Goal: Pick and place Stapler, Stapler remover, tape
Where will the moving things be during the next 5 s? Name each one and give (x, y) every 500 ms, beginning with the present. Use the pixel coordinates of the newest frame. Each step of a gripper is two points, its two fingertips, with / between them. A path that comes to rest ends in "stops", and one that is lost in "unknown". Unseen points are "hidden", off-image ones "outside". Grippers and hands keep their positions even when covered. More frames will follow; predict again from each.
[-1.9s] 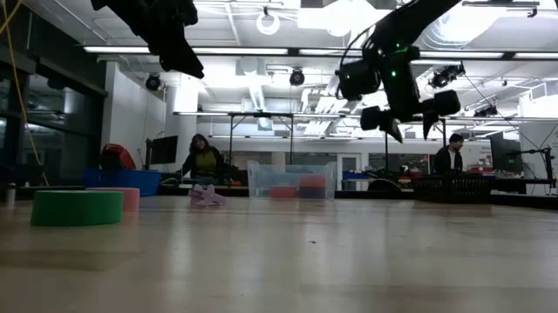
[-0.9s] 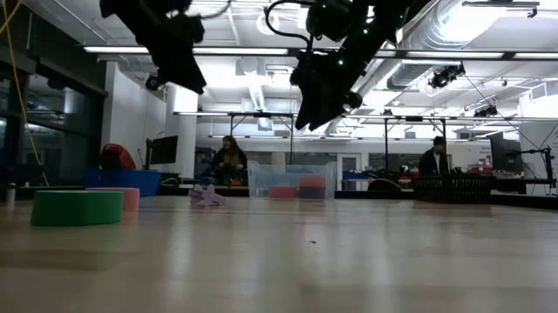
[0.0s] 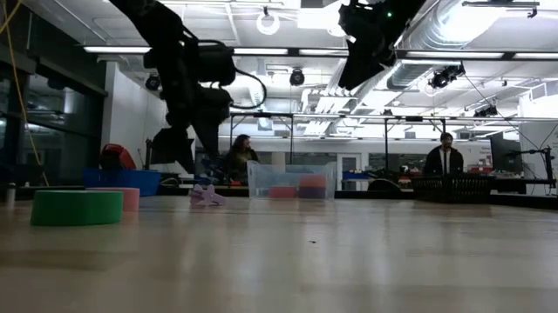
lilac staple remover: (207, 197) (207, 197) (207, 197) (207, 197) (207, 197) (208, 197) (244, 163) (268, 125) (292, 88) (299, 80) (301, 78)
robot's left gripper: (197, 175)/(218, 160) (201, 183)/(223, 172) (199, 200)/(222, 192) (200, 206)/(221, 199) (202, 205)/(212, 202) (204, 205)/(209, 203) (239, 171)/(242, 170) (273, 128)/(275, 126) (293, 95)/(294, 91) (299, 86)/(301, 82) (303, 83)/(304, 79)
robot's right gripper: (339, 88)/(346, 90) (342, 89)/(347, 92) (343, 89)/(347, 92) (342, 89)/(347, 92) (342, 89)/(347, 92) (342, 89)/(347, 92) (338, 87)/(344, 90) (333, 80)/(337, 86) (330, 75)/(332, 83) (313, 67)/(314, 76) (309, 75)/(308, 82)

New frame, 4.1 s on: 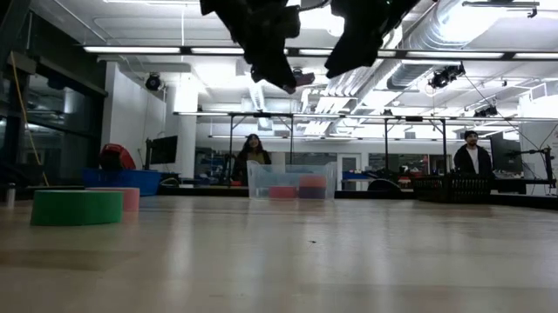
lilac staple remover: (297, 81) (299, 79) (301, 78) (303, 76) (303, 76) (303, 76) (303, 76) (303, 78) (304, 82) (329, 98) (365, 112)
robot's left gripper: (295, 91)/(296, 86) (300, 85)/(301, 81) (303, 83)/(304, 79) (303, 83)/(304, 79) (303, 83)/(304, 79) (303, 83)/(304, 79) (302, 83)/(304, 79) (302, 84)/(304, 78) (292, 83)/(293, 77) (260, 80)/(263, 75) (242, 77)/(246, 73)
robot's right gripper: (326, 70)/(327, 78) (311, 66)/(312, 75) (307, 74)/(307, 81) (305, 71)/(304, 75) (309, 75)/(308, 80) (307, 75)/(307, 78) (307, 75)/(307, 78) (307, 76)/(307, 79) (313, 85)/(314, 87) (321, 95)/(324, 96) (370, 113)/(377, 112)

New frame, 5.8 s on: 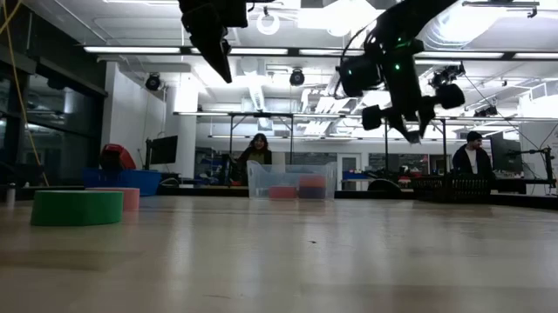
lilac staple remover: (413, 136) (432, 153) (440, 160) hidden hidden hidden hidden hidden hidden hidden hidden
robot's left gripper: (231, 83)/(228, 77) (215, 86)/(210, 80) (200, 94)/(195, 88) (200, 94)/(194, 88) (199, 94)/(194, 88) (199, 94)/(194, 89) (197, 95)/(194, 89) (171, 124)/(171, 117) (114, 173)/(122, 168) (117, 178)/(127, 173) (106, 201)/(117, 202)
robot's right gripper: (411, 138)/(420, 136) (431, 152)/(439, 151) (443, 158)/(451, 157) (443, 159)/(453, 158) (440, 162)/(458, 158) (428, 155)/(449, 151) (401, 133)/(423, 128) (375, 107)/(394, 102) (357, 102)/(371, 97) (355, 98)/(367, 92) (355, 95)/(366, 90)

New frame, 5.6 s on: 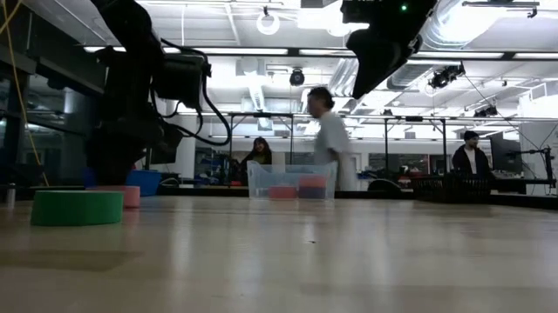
pink tape roll: (113, 197) (168, 161) (224, 126) (256, 128) (273, 154) (278, 165) (280, 168) (281, 181) (276, 185) stops
robot's left gripper: (113, 206)/(116, 206) (168, 180)/(170, 179) (228, 131)/(230, 130) (250, 133)/(253, 132) (270, 155)/(272, 155) (275, 167)/(277, 167) (272, 167)/(276, 167) (275, 161)/(282, 161) (269, 147)/(276, 146) (245, 123)/(250, 121) (230, 101)/(235, 99)
robot's right gripper: (356, 97)/(365, 91) (357, 97)/(364, 90) (356, 95)/(365, 89) (356, 95)/(366, 90) (356, 101)/(368, 98) (356, 102)/(369, 99) (356, 103)/(369, 101) stops

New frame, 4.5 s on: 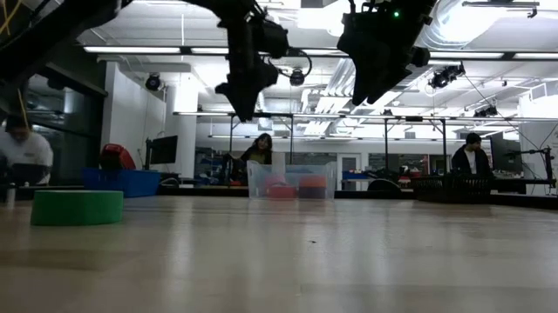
green tape roll: (77, 208) (77, 208) (77, 208) (77, 208) (77, 208) (77, 208) (77, 208) (73, 202) (139, 174) (187, 117) (226, 54)
robot's left gripper: (245, 123)/(250, 121) (230, 101)/(235, 99) (183, 118)/(188, 115) (131, 153)/(139, 147) (92, 173)/(99, 162) (84, 197)/(96, 188) (68, 223)/(78, 220) (65, 226)/(66, 226) (138, 196)/(140, 195) (227, 118)/(229, 117) (274, 27)/(276, 25)
robot's right gripper: (357, 104)/(369, 102) (358, 105)/(370, 104) (360, 101)/(370, 100) (362, 102)/(371, 100) (364, 102)/(371, 101) (365, 102)/(370, 101) (365, 102)/(371, 100) (367, 101)/(372, 99) (369, 101)/(372, 100) (336, 81)/(339, 84) outside/(296, 9)

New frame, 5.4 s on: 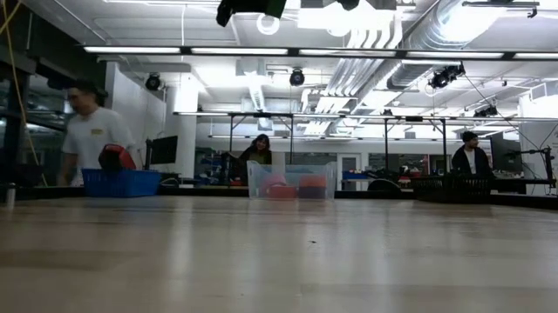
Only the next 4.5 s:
green tape roll: (257, 3) (262, 0) hidden hidden (307, 19) (292, 89) (280, 131) (285, 156) (286, 159) (287, 162)
robot's left gripper: (285, 8)/(286, 5) outside outside outside (249, 7)/outside (219, 15)/(229, 4) (210, 27)/(221, 17) (206, 31)/(218, 20) (206, 30)/(218, 18) (189, 25)/(201, 12)
robot's right gripper: outside outside outside outside (285, 5)/(287, 8) (277, 90)/(279, 92) (264, 126)/(266, 128) (273, 152)/(275, 154) (266, 148)/(275, 158) (265, 148)/(277, 162)

